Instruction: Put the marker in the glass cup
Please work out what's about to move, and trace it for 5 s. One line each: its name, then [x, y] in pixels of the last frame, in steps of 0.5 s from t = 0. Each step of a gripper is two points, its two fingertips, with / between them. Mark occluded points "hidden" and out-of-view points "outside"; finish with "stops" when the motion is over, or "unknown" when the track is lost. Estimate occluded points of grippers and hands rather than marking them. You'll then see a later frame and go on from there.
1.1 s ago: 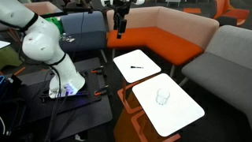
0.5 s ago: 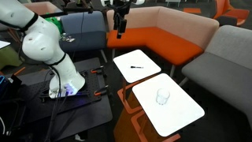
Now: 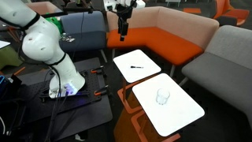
black and white marker: [137, 67] [137, 67] [137, 67] [137, 67] [137, 67] [137, 67] [138, 65] [146, 66] [155, 70] [163, 74] [171, 78]
gripper: [122, 41]/[120, 34] [129, 49]/[129, 42] [134, 60]/[134, 54] [142, 65]/[142, 59] [142, 68]/[142, 62] [142, 68]/[142, 65] [143, 67]/[143, 66] [152, 67]/[152, 66] [161, 71]/[162, 71] [170, 73]/[171, 72] [177, 77]/[179, 77]

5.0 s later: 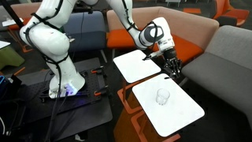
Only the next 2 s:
black and white marker: [171, 78] [171, 85] [169, 90] [164, 94] [163, 96]
gripper: [177, 77]/[179, 77] [175, 85]/[177, 85] [173, 91]/[175, 90] [168, 94]/[170, 94] [169, 95]/[171, 95]

